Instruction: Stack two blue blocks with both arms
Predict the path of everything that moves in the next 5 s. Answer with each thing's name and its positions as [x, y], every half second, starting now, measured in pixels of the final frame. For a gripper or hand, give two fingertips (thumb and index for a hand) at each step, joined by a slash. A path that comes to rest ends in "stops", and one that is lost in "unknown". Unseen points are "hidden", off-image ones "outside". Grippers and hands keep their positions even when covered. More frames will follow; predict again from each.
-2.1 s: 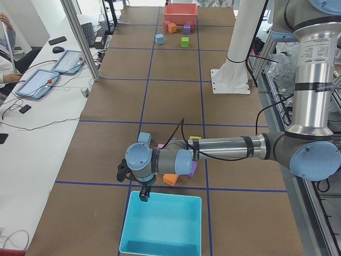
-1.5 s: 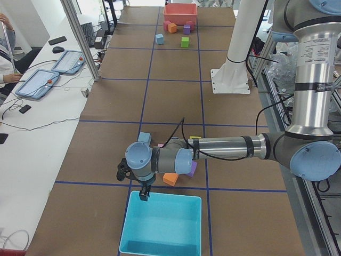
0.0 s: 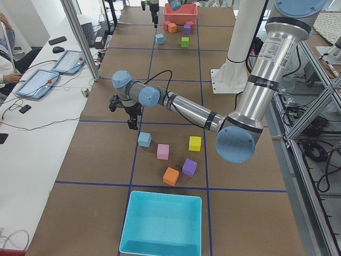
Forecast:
light blue block: [159, 39] [159, 39] [159, 39] [159, 39] [159, 39] [159, 39] [158, 38] [156, 38] [154, 37] [154, 45] [155, 53]
robot's left gripper: [136, 129]/[140, 116] [134, 138]/[138, 125] [135, 140]/[139, 127] [137, 140]/[141, 128] [138, 141]/[142, 129] [139, 141]/[142, 129] [138, 141]/[142, 129] [139, 141]/[143, 129] [140, 144]/[144, 132] [144, 143]/[147, 132] [145, 140]/[147, 133]
robot's right gripper: [156, 28]/[154, 22] [157, 34]/[154, 29] [157, 37]/[154, 31] [158, 37]/[156, 32] [161, 39]/[158, 34] [163, 40]/[160, 35] [162, 41]/[160, 37] [160, 41]/[158, 37] [157, 39]/[155, 35] [156, 44]/[155, 40] [156, 55]/[156, 51]

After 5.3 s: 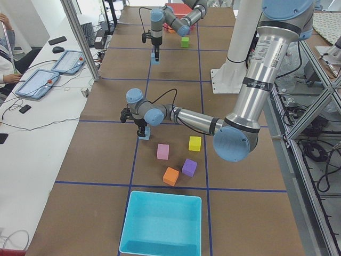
light blue block: [144, 133] [142, 117] [143, 105] [144, 93] [152, 83] [157, 74] [160, 71] stops
light blue block: [155, 59] [158, 68] [161, 73] [164, 77] stops
hand on the left: [3, 21]/[1, 19] [4, 21]/[1, 19] [4, 20]/[1, 18] [4, 19]/[2, 17] [6, 18]/[3, 17] [6, 17]/[3, 16] [9, 17]/[6, 16] [11, 17]/[7, 16] [9, 16]/[6, 15] [8, 16]/[5, 15] [6, 16]/[3, 15]
robot's left gripper: [144, 136]/[146, 128] [142, 120]/[143, 113] [142, 106]/[141, 99] [145, 96]/[145, 90] [152, 86]/[152, 80] [158, 78]/[158, 72] [161, 74]/[161, 68] [163, 73]/[163, 68] [163, 74]/[163, 66] [161, 71]/[162, 62] [150, 83]/[151, 72]
robot's right gripper: [157, 61]/[157, 57] [160, 71]/[161, 67] [165, 78]/[165, 74] [165, 79]/[165, 73] [158, 71]/[159, 64] [152, 54]/[152, 49] [151, 48]/[150, 43] [150, 48]/[149, 42] [150, 47]/[149, 41] [150, 47]/[149, 41] [149, 37]/[148, 31]

